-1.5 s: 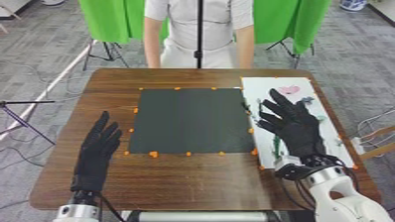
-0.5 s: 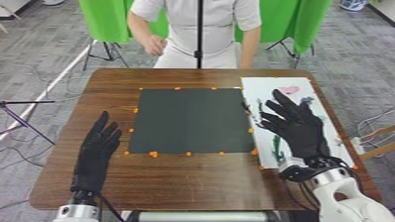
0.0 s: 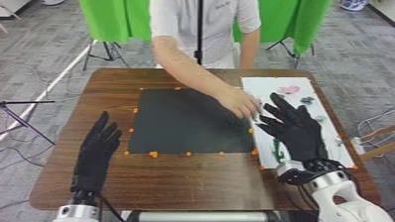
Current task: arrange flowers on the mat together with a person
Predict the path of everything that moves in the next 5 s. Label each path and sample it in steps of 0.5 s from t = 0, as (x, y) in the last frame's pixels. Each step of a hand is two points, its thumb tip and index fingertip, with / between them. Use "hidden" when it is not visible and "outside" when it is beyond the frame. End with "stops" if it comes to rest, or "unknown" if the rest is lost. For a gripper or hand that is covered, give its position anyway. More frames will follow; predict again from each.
green leafy sprig: (277, 146) (246, 109) (214, 73) (146, 129) (157, 137) stops
right robot hand: (272, 94)/(264, 105) (273, 95)/(265, 106) (275, 95)/(267, 106) (273, 93)/(264, 105) (272, 93)/(264, 104) (286, 90)/(280, 104) (301, 87)/(295, 104) (331, 104)/(324, 116) (344, 131)/(330, 145) (327, 157)/(337, 149) (330, 154)/(338, 149)
human hand on the left: (257, 103)/(258, 113) (232, 84)/(231, 92) (207, 65)/(204, 72) (151, 115)/(149, 121) (162, 126)/(157, 130) outside outside outside outside outside outside

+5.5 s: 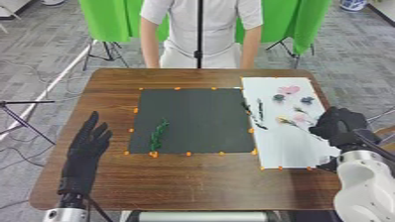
branching stem with buds: (301, 123) (229, 120) (182, 128) (187, 137) stops
long dark green sprig: (252, 115) hidden (252, 115) (252, 115) (252, 115) (252, 115) (252, 115) (252, 115) (252, 115) (245, 120) (225, 131)
short dark green sprig: (260, 110) hidden (260, 110) (260, 110) (260, 110) (260, 110) (260, 110) (260, 110) (260, 110) (253, 115) (235, 127)
left robot hand: (95, 112)/(106, 124) (86, 110)/(98, 122) (86, 110)/(98, 122) (88, 108)/(99, 121) (90, 108)/(101, 120) (91, 109)/(101, 121) (90, 111)/(100, 123) (87, 116)/(99, 128) (88, 122)/(100, 133) (90, 121)/(102, 132) (91, 121)/(103, 132)
right robot hand: (310, 129)/(318, 124) (230, 125)/(238, 118) (191, 131)/(196, 125) (193, 139)/(195, 130) (187, 137)/(191, 127) (183, 123)/(194, 113) (202, 93)/(211, 92) (246, 84)/(244, 96) (272, 105)/(267, 116) (275, 107)/(270, 117) (275, 108)/(271, 117)
human hand on the left: outside outside outside outside outside outside outside outside (231, 100)/(230, 107) (245, 117)/(243, 122) (226, 128)/(223, 131)

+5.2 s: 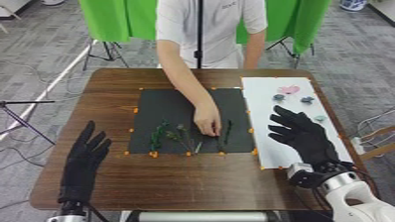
pale yellow daisy: hidden hidden (281, 119) hidden hidden hidden hidden hidden hidden hidden (144, 139)
left robot hand: (92, 121)/(104, 133) (92, 121)/(104, 133) (93, 121)/(104, 132) (93, 120)/(105, 132) (93, 118)/(105, 130) (89, 115)/(102, 127) (83, 110)/(98, 122) (83, 96)/(99, 108) (91, 76)/(106, 90) (89, 78)/(105, 92) (82, 87)/(98, 101)
right robot hand: (275, 108)/(271, 117) (277, 107)/(274, 118) (280, 97)/(277, 111) (277, 109)/(279, 107) (276, 122)/(282, 113) (275, 121)/(279, 114) (253, 117)/(256, 111) (175, 118)/(176, 111) (136, 130)/(135, 121) (137, 133)/(134, 124) (132, 118)/(132, 107)
human hand on the left: (218, 132)/(215, 135) (189, 83)/(186, 91) outside outside outside outside outside outside outside outside outside

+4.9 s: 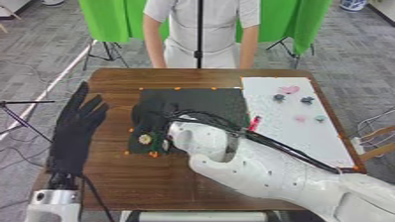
small pink flower: (300, 118) (300, 118) hidden (300, 118) (300, 118) (300, 118) (250, 92) (175, 101) (160, 113) stops
left robot hand: (85, 83)/(100, 96) (77, 101)/(93, 113) (85, 111)/(100, 122) (98, 119)/(112, 130) (100, 121)/(113, 132) (99, 121)/(112, 133) (97, 121)/(111, 132) (97, 121)/(111, 132) (99, 121)/(113, 132) stops
right robot hand: (135, 125)/(134, 113) (170, 77)/(171, 78) (244, 60)/(239, 76) (257, 100)/(251, 112) (263, 102)/(255, 115) (268, 101)/(260, 114) (270, 100)/(262, 112) (269, 99)/(261, 112) (268, 98)/(259, 112) (268, 97)/(259, 112) (293, 89)/(288, 105)
human hand on the left: outside outside outside outside (212, 71)/(212, 79) (285, 104)/(288, 111) (251, 88)/(248, 94) (174, 96)/(173, 103) (159, 97)/(155, 104) (179, 60)/(176, 65) outside

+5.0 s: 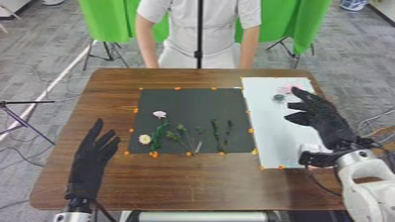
light blue flower: hidden (320, 118) (320, 118) hidden hidden hidden hidden hidden hidden hidden (173, 134)
left robot hand: (100, 119)/(114, 131) (99, 118)/(112, 129) (99, 118)/(112, 129) (99, 117)/(113, 129) (99, 117)/(113, 128) (95, 114)/(109, 126) (93, 113)/(108, 125) (93, 112)/(107, 124) (93, 112)/(107, 124) (95, 113)/(108, 124) (94, 115)/(108, 127)
right robot hand: (293, 89)/(288, 105) (324, 75)/(318, 84) (322, 102)/(325, 101) (316, 120)/(325, 111) (317, 123)/(322, 117) (297, 106)/(301, 99) (254, 113)/(256, 105) (206, 126)/(206, 118) (167, 135)/(165, 126) (165, 129)/(163, 117) (165, 104)/(169, 91)

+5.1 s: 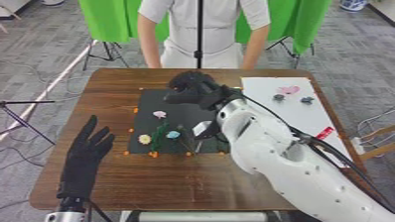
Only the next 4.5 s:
dark blue flower: (279, 97) hidden hidden hidden (267, 98) (235, 106) (189, 128) stops
left robot hand: (94, 116)/(108, 128) (93, 118)/(106, 129) (95, 119)/(109, 130) (98, 119)/(111, 130) (100, 120)/(113, 131) stops
right robot hand: (165, 99)/(170, 85) (244, 58)/(241, 71) (256, 69)/(251, 81) (267, 79)/(260, 92) (274, 87)/(266, 99) (273, 89)/(265, 101) (270, 91)/(263, 103) (275, 90)/(269, 102) (298, 85)/(299, 91) (303, 91)/(310, 79)
human hand on the left: outside outside outside outside (261, 96)/(257, 103) (239, 103)/(234, 109) (189, 111)/(187, 117) (178, 47)/(174, 52) outside outside

